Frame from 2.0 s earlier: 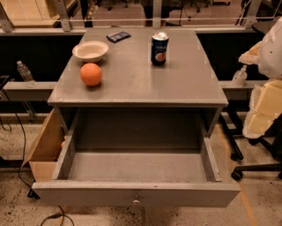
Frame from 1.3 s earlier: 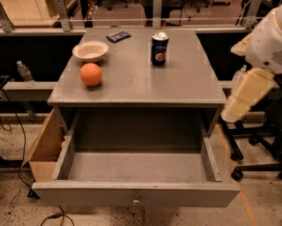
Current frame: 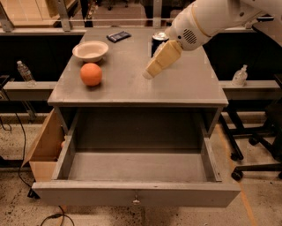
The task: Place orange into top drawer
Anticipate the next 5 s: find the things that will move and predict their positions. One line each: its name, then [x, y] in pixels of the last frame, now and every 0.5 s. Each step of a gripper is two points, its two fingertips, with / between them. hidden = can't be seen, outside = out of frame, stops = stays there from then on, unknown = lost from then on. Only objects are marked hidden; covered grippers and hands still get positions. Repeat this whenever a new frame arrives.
orange: [91, 75] [91, 75] [91, 75] [91, 75] [91, 75] [91, 75] [91, 75] [87, 77] [90, 74] [94, 73] [100, 81]
robot gripper with yellow fingers: [147, 76]/[166, 32] [110, 80]/[132, 39] [79, 78]/[103, 41] [71, 78]/[94, 43] [69, 82]/[91, 49] [70, 86]/[90, 56] [72, 87]/[90, 60] [79, 83]/[87, 67] [82, 80]/[91, 64] [87, 80]/[95, 62] [92, 89]/[100, 69]

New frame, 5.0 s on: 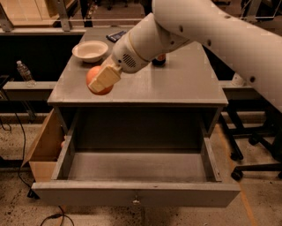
orange: [100, 81] [101, 103] [100, 123] [97, 133] [93, 137] [92, 144] [91, 154] [91, 154] [90, 154] [91, 158] [98, 160]
robot gripper with yellow fingers: [92, 89]/[100, 69] [92, 112]/[101, 92] [91, 132]/[100, 112] [88, 141]/[96, 122] [84, 145]/[93, 128] [83, 152]/[91, 135] [82, 160]/[90, 145] [82, 160]/[90, 145] [82, 161]/[89, 145] [80, 162]/[90, 144] [75, 170]/[94, 136]

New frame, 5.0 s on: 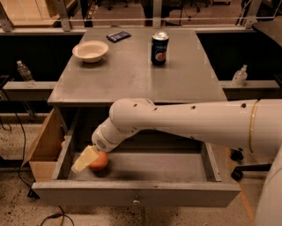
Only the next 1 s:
robot gripper with yellow fingers: [75, 170]/[94, 136] [76, 171]/[96, 134] [80, 169]/[101, 132]

